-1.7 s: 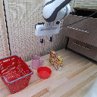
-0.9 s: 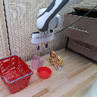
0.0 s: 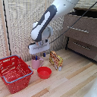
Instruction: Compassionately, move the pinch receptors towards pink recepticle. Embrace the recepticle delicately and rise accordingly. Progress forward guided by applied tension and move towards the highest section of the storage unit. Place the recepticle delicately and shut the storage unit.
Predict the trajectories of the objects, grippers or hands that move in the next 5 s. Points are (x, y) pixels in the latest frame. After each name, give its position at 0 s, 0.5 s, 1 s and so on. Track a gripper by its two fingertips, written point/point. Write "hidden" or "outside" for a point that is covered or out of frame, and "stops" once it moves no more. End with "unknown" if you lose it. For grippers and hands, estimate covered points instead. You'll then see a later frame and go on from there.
pink mug: (37, 62) (37, 62) (36, 62) (36, 62) (37, 56) (38, 48) (40, 36) (43, 24) (47, 12) (55, 3) (64, 0)
gripper: (44, 56)/(37, 58) (43, 59)/(36, 62) (42, 60)/(36, 62) (40, 60)/(38, 60) (39, 54)/(39, 54) (41, 47)/(40, 47) (42, 37)/(42, 37) (46, 24)/(46, 25) (51, 10)/(50, 10) outside outside

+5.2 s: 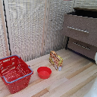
pink mug: (68, 0) (76, 0) (83, 1) hidden hidden hidden hidden hidden hidden hidden hidden
gripper: outside outside outside (90, 2)/(88, 2) (91, 6)/(84, 7) outside/(81, 2) outside outside outside/(77, 4) (81, 5)/(73, 12) (75, 13)/(68, 21)

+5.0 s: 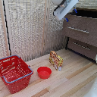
brown fabric drawer with metal handle: (82, 28) (82, 28) (82, 28) (82, 28) (82, 28) (82, 28) (82, 28) (84, 27) (87, 25) (89, 24) (90, 24)
gripper: (75, 13)/(68, 21) (74, 15)/(68, 23) (76, 14)/(70, 24) (76, 19)/(71, 29) (79, 23)/(75, 32) (78, 24)/(75, 33) (78, 28)/(77, 31) (79, 27)/(78, 29) (86, 24)/(85, 25) (89, 23)/(89, 25) (89, 24)/(88, 25)

